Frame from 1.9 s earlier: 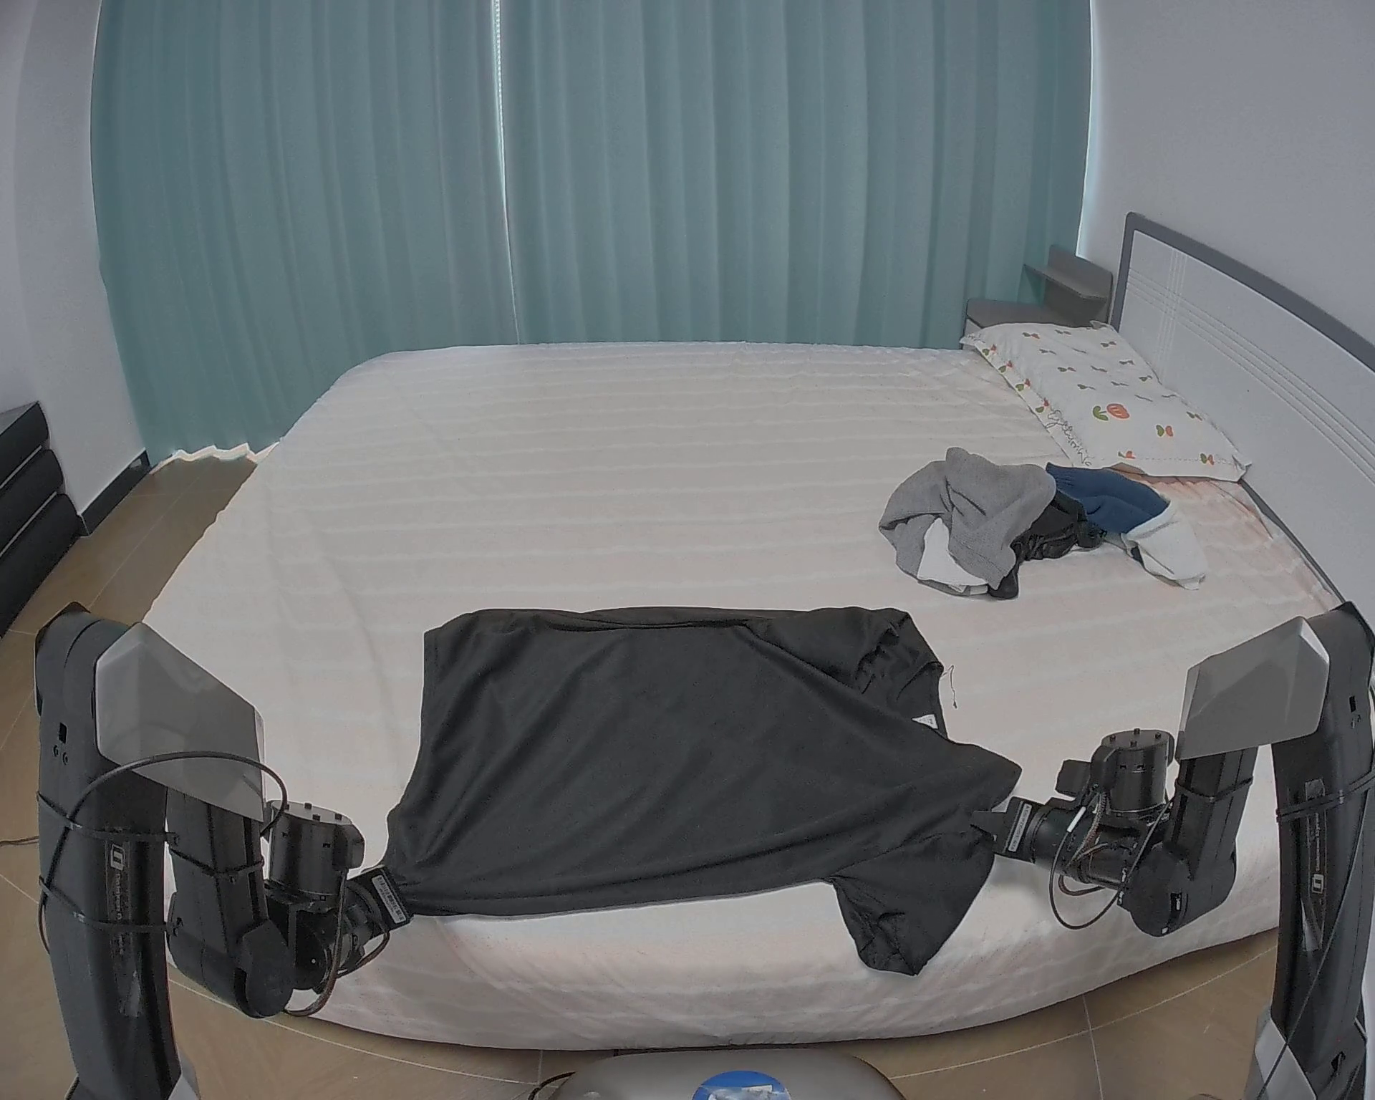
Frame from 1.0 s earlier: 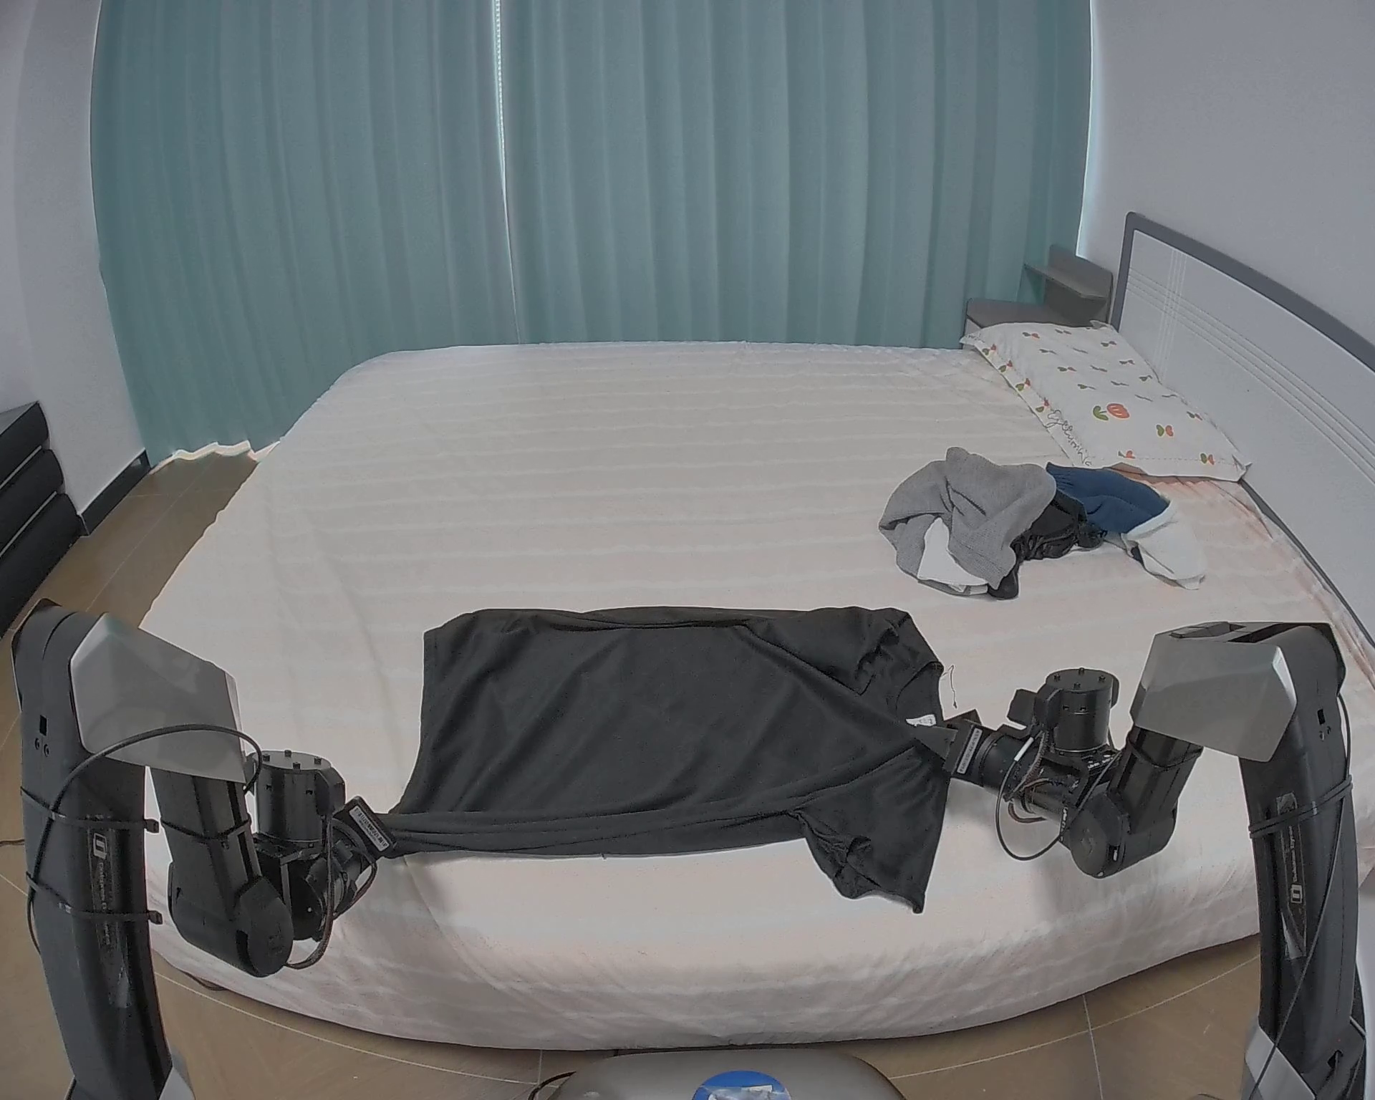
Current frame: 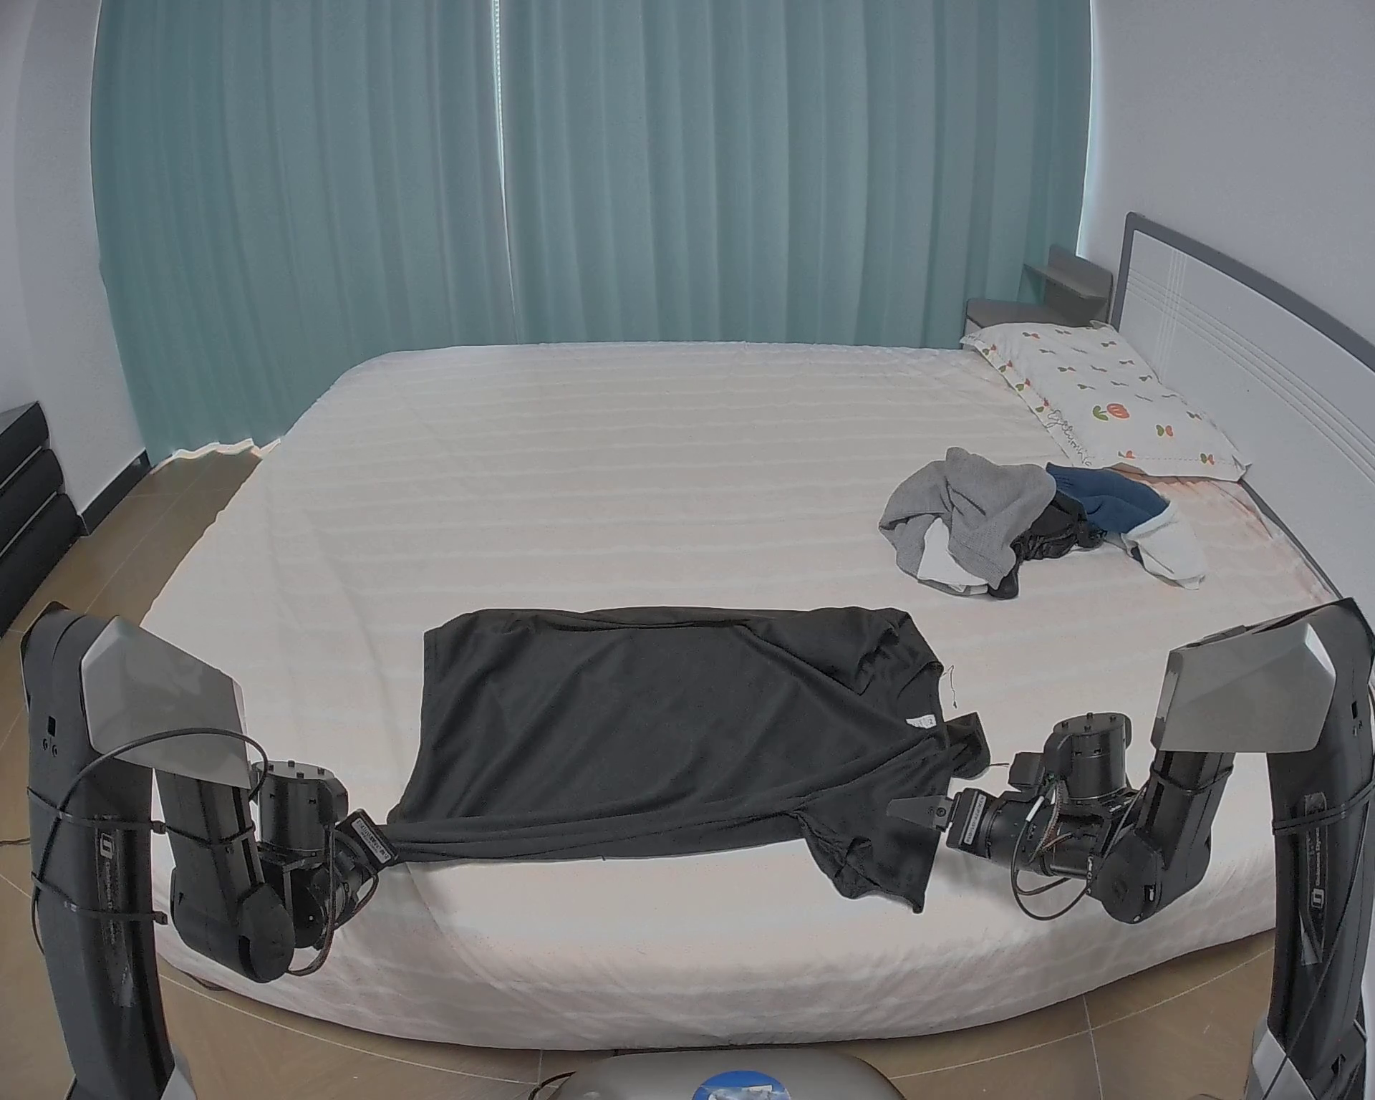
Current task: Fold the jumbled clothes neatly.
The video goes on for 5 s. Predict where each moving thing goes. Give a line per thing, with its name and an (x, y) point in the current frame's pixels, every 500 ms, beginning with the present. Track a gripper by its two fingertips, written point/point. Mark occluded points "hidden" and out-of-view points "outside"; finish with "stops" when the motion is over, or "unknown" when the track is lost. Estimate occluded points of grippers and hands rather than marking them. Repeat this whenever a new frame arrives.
black T-shirt: (690, 739) (690, 739) (692, 751) (696, 769) (684, 790) (679, 797) stops
robot's left gripper: (355, 842)/(360, 839) (356, 843)/(360, 840) (356, 850)/(359, 847) (335, 879)/(340, 878) (325, 925)/(330, 925) (303, 936)/(353, 931) (291, 904)/(378, 887) (307, 863)/(382, 827) (299, 857)/(373, 819) (300, 860)/(373, 822) (302, 847)/(369, 801)
robot's right gripper: (895, 796)/(954, 821) (907, 820)/(916, 822) (942, 835)/(945, 836) (988, 872)/(992, 872) (1012, 907)/(1016, 906) (975, 928)/(1041, 907) (957, 841)/(1031, 845) (958, 843)/(997, 846) (977, 854)/(981, 854) (1027, 856)/(1031, 856) (994, 849)/(1056, 846)

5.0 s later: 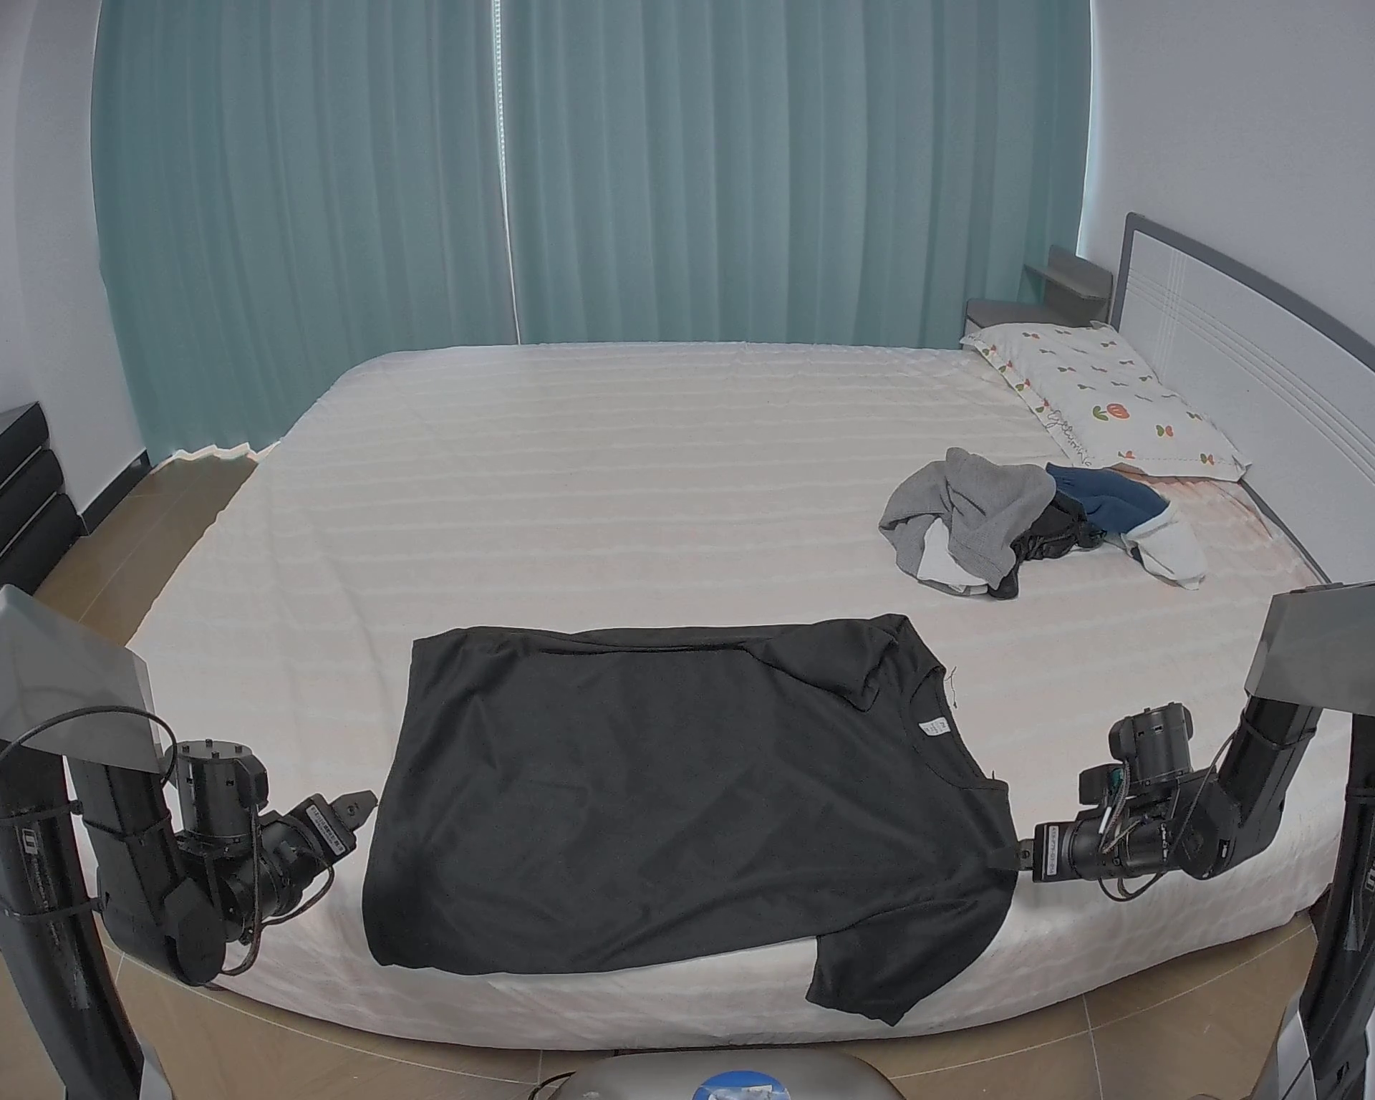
black T-shirt: (685, 801) (685, 801) (704, 807) (735, 816) (735, 853) (738, 848) stops
robot's left gripper: (302, 847)/(369, 801) (309, 831)/(368, 774) (312, 829)/(369, 770) (325, 833)/(376, 769) (332, 839)/(381, 773) (342, 850)/(391, 784) (343, 852)/(392, 787) (346, 856)/(396, 792) (347, 857)/(397, 793) (348, 821)/(394, 753) (377, 700)/(424, 629)
robot's right gripper: (994, 849)/(1056, 846) (979, 758)/(1045, 788) (973, 729)/(1036, 766) (955, 714)/(1016, 757) (895, 689)/(960, 729) (880, 681)/(930, 710) (912, 580)/(915, 582) (915, 579)/(931, 590) (904, 609)/(960, 644) (962, 634)/(1014, 677) (1013, 667)/(1048, 729)

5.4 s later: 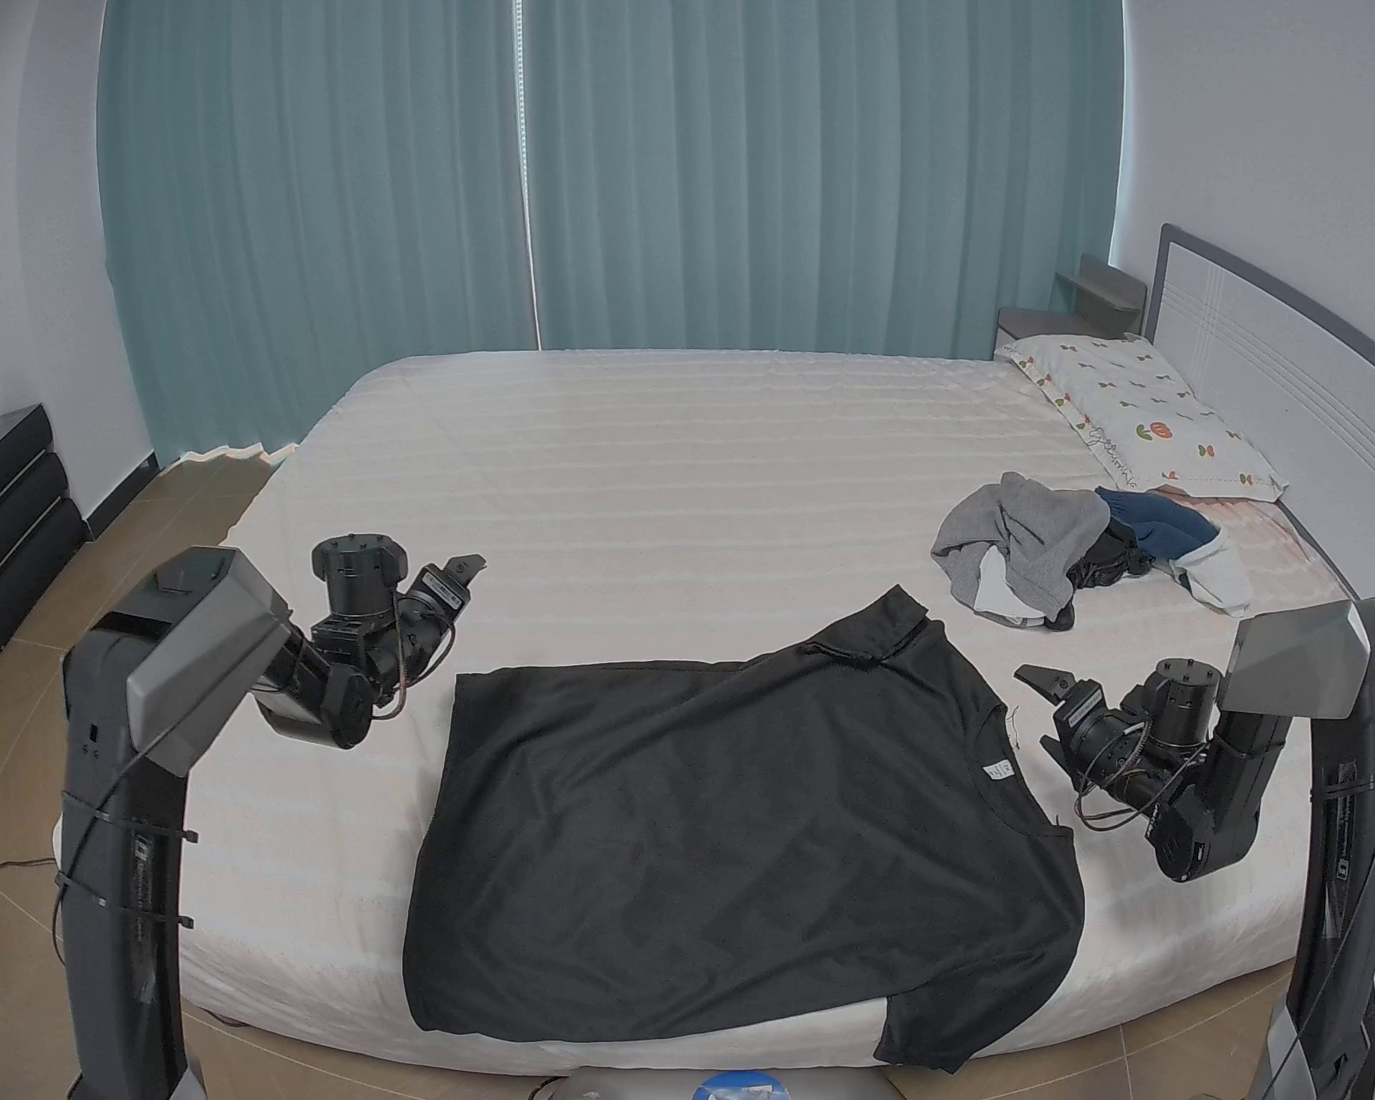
robot's left gripper: (434, 631)/(479, 566) (449, 677)/(500, 623) (449, 693)/(503, 642) (465, 668)/(467, 665) (450, 641)/(453, 638) (432, 626)/(435, 623) (422, 614)/(424, 611) (420, 621)/(423, 619) (399, 660)/(448, 606) (393, 687)/(437, 622) (385, 732)/(428, 660)
robot's right gripper: (1024, 663)/(1047, 730) (1016, 699)/(1039, 764) (1016, 701)/(1039, 766) (1019, 698)/(1042, 764) (1021, 698)/(1043, 764) (1019, 700)/(1042, 766) (1019, 700)/(1042, 766) (1018, 701)/(1041, 767) (1017, 700)/(1040, 766) (1008, 691)/(1039, 752) (949, 585)/(998, 640)

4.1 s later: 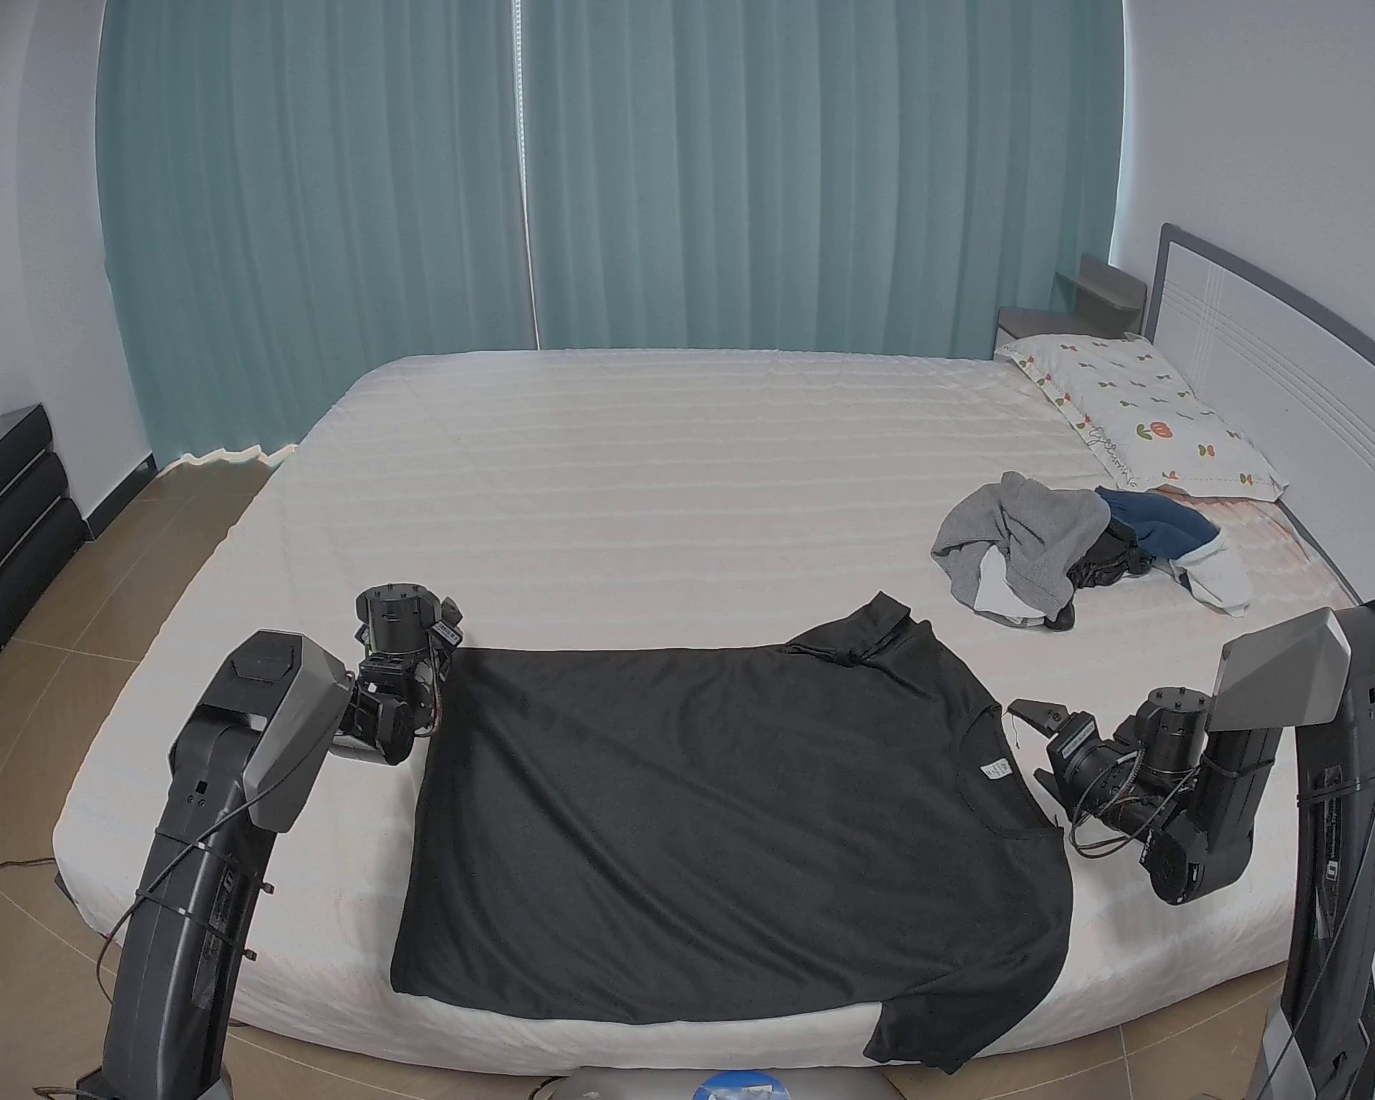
robot's left gripper: (399, 663)/(446, 607) (392, 689)/(436, 622) (386, 744)/(427, 669) (382, 770)/(415, 692) (382, 783)/(416, 706) (384, 785)/(419, 709) stops
robot's right gripper: (1017, 698)/(1040, 764) (1003, 678)/(1038, 738) (916, 573)/(970, 627) (839, 579)/(898, 628) (845, 603)/(896, 657) (920, 593)/(974, 637) (922, 622)/(977, 662) (936, 631)/(990, 671) (962, 661)/(969, 667) (988, 670)/(991, 672) (998, 649)/(1001, 650)

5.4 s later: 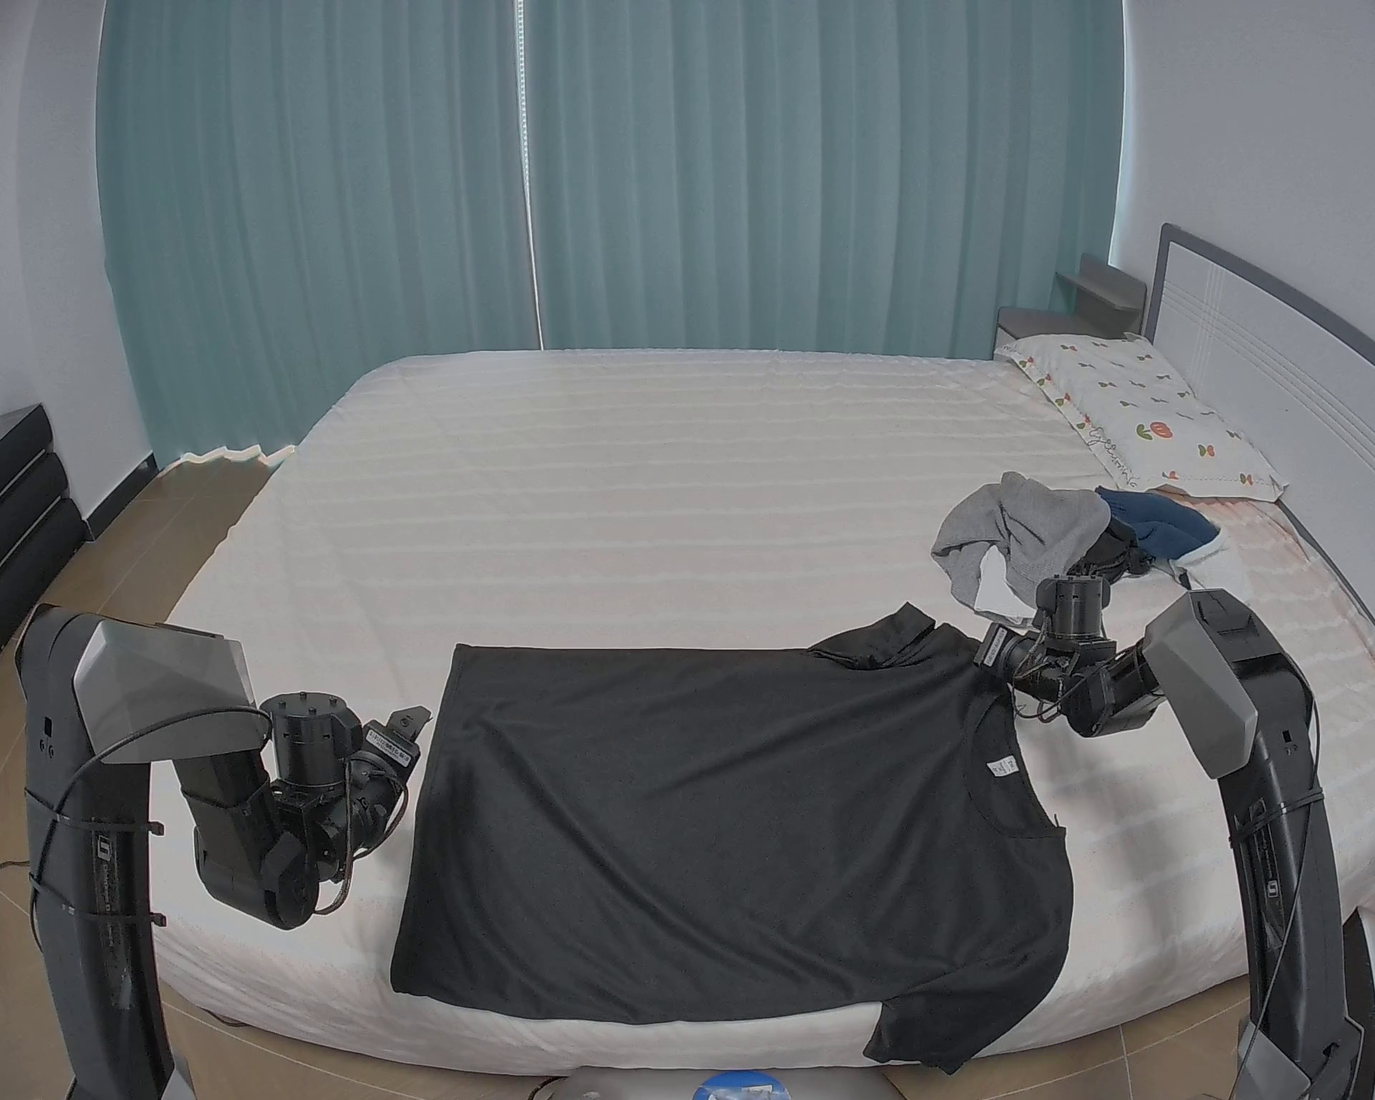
black T-shirt: (737, 829) (737, 829) (737, 816) (740, 787) (737, 773) (715, 780) stops
robot's left gripper: (388, 791)/(425, 716) (388, 795)/(425, 720) (405, 801)/(448, 725) (431, 884)/(485, 814) (435, 916)/(491, 848) (416, 907)/(478, 846) (358, 926)/(427, 887) (357, 929)/(432, 900) (368, 924)/(443, 897) (374, 920)/(450, 893) (387, 912)/(397, 908)
robot's right gripper: (991, 641)/(995, 643) (975, 638)/(1030, 674) (986, 703)/(1045, 740) (1004, 748)/(1046, 801) (998, 790)/(1043, 841) (996, 796)/(1041, 846) (984, 809)/(1031, 858) (981, 817)/(1029, 865) (974, 827)/(1024, 873) stops

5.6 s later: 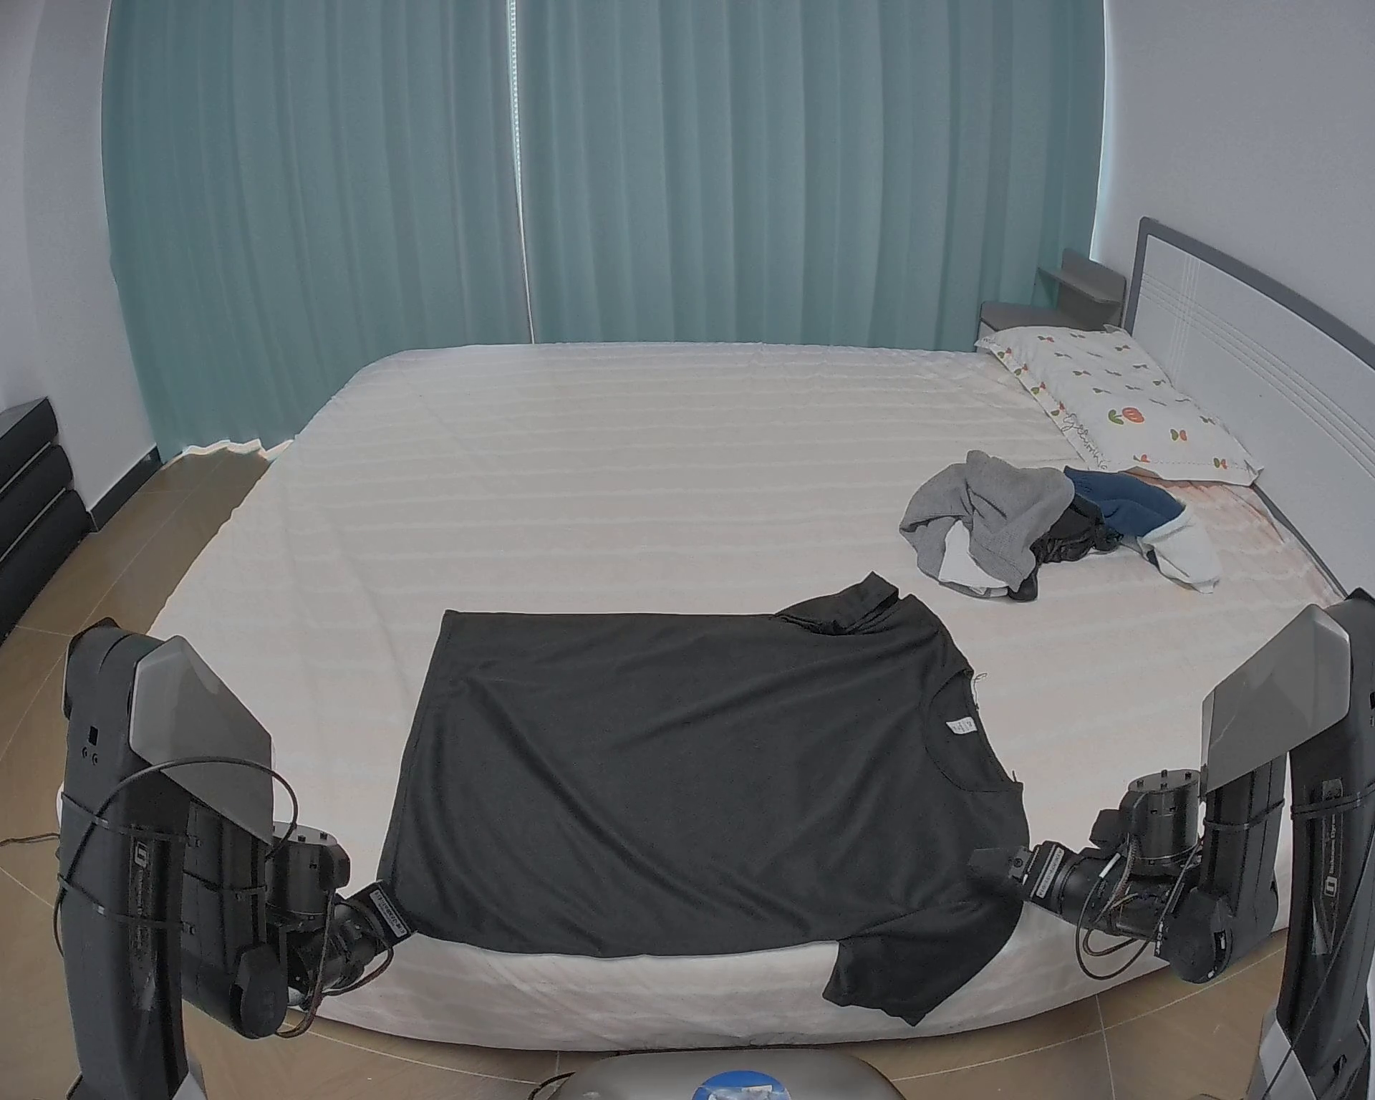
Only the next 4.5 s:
robot's right gripper: (978, 847)/(1036, 879) (976, 838)/(1034, 869) (992, 814)/(995, 816) (984, 757)/(994, 763) (986, 763)/(1039, 793) (976, 849)/(1028, 861) (955, 874)/(1008, 882) (953, 871)/(1003, 877) (1000, 871)/(1003, 871) (1040, 893)/(1044, 893)

